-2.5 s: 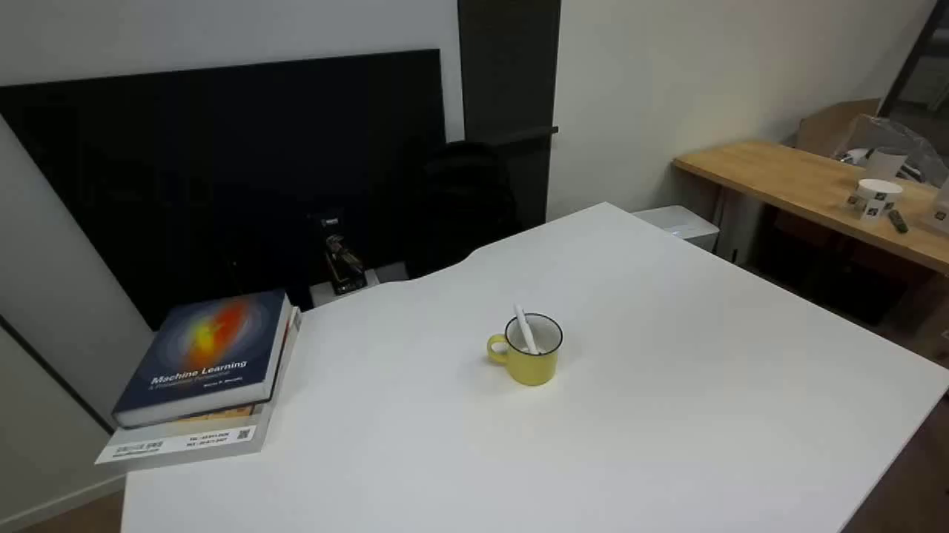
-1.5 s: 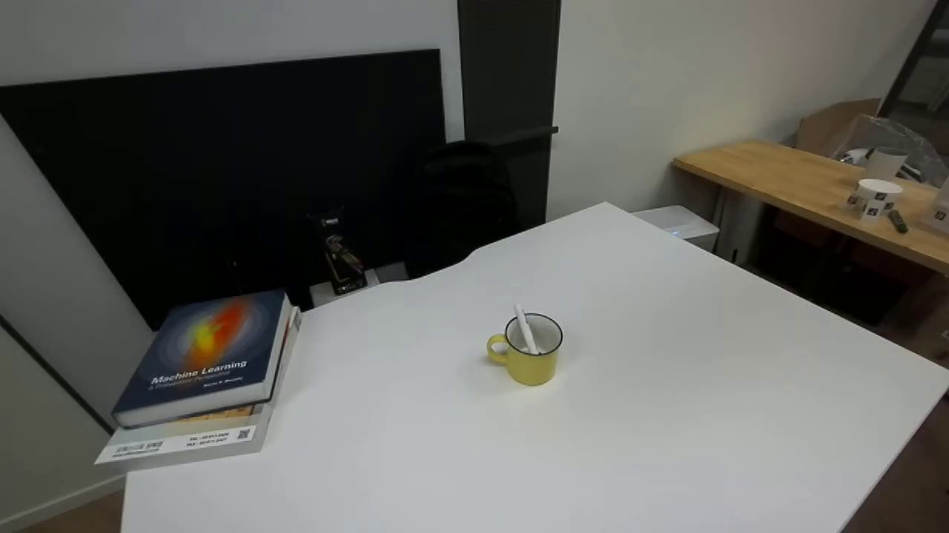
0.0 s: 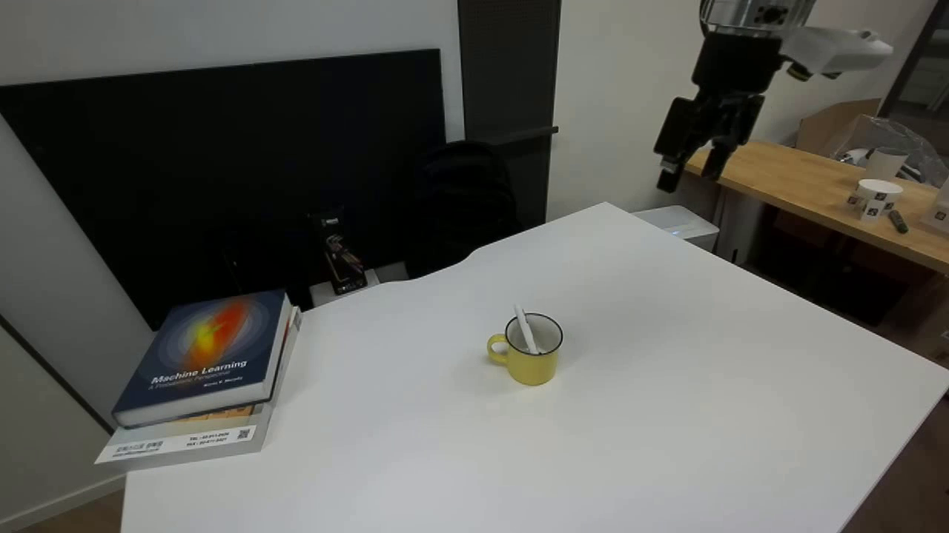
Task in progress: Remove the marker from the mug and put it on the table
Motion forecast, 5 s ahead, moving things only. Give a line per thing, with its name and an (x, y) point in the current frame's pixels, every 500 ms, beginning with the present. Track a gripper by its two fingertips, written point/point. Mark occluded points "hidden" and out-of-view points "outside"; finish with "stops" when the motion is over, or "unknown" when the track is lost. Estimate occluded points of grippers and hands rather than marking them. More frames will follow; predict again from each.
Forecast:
gripper: (707, 178)/(666, 189) (623, 175)/(581, 185) (580, 158)/(538, 165) (577, 197)/(538, 206) (578, 233)/(540, 244) (568, 242)/(530, 253) (568, 242)/(530, 253) (568, 251)/(532, 264) (563, 279)/(528, 296) (557, 276)/(523, 292) (557, 285)/(524, 302)

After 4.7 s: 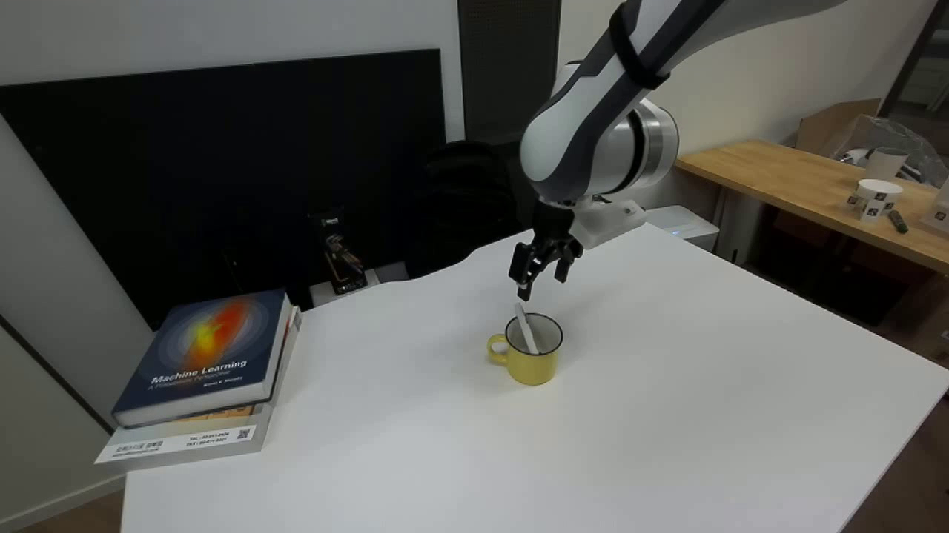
white marker with blue cap: (528, 338) (528, 338) (528, 338) (530, 334) (533, 327) (536, 320) (524, 295) (525, 266) (549, 254) (589, 272) (603, 297)
gripper: (558, 280)/(525, 296) (555, 286)/(523, 304) (543, 289)/(512, 309) (529, 299)/(509, 312) (526, 305)/(520, 309) (528, 299)/(523, 303) (512, 266)/(506, 270) (509, 236)/(503, 239) (537, 225)/(531, 228) (580, 243)/(574, 246) (601, 279)/(595, 282)

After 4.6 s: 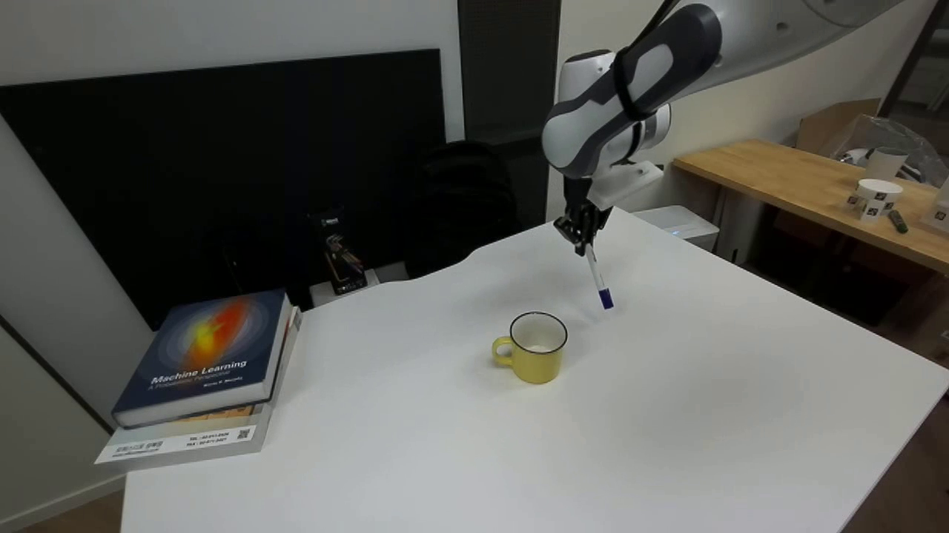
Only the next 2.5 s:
white marker with blue cap: (598, 277) (605, 302) (610, 326) (604, 335) stops
gripper: (587, 250)/(581, 253) (601, 284)/(595, 287) (598, 297)/(592, 300) (601, 293)/(583, 302) (579, 258)/(547, 274) (546, 230)/(511, 245)

